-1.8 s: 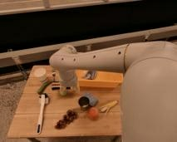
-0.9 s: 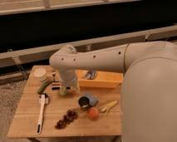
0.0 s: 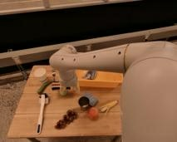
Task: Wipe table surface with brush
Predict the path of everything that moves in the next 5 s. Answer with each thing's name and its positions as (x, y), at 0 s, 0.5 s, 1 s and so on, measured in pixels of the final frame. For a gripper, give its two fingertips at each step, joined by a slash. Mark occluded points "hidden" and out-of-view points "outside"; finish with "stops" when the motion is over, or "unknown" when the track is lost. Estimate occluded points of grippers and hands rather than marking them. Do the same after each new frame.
white long-handled brush: (43, 112) (43, 112) (43, 112) (43, 112) (43, 112) (43, 112) (43, 112) (43, 112) (43, 111) (42, 109) (37, 107)
robot's right gripper: (62, 92)/(79, 91) (59, 93)/(77, 91) (42, 98)/(60, 94) (37, 105)/(54, 99) (32, 111)/(49, 104) (34, 115)/(51, 109) (33, 119)/(49, 112) (33, 121)/(49, 113) (38, 119)/(46, 115) (42, 114)/(44, 113) (43, 114)/(46, 112)

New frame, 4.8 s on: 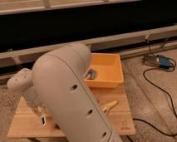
white long-handled brush: (40, 106) (33, 109) (26, 111) (20, 109) hidden hidden (45, 109) (36, 117) (30, 114) (33, 109) (39, 106)
robot's right gripper: (43, 113)/(45, 111) (40, 119)/(42, 117) (32, 123)/(35, 120) (28, 117)/(30, 115) (37, 108)/(39, 107) (48, 111)/(50, 109) (50, 118)/(53, 117) (42, 128)/(45, 125) (36, 124)/(38, 122) (37, 118)/(40, 116) (44, 114)/(46, 112)

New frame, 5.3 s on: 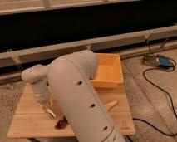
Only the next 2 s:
white long-handled brush: (44, 104) (39, 108) (38, 109) (42, 108) (44, 106)
robot's right gripper: (47, 113)/(49, 111) (41, 118)/(43, 116) (41, 118)/(43, 116) (46, 114)/(48, 112) (46, 112)/(48, 111)

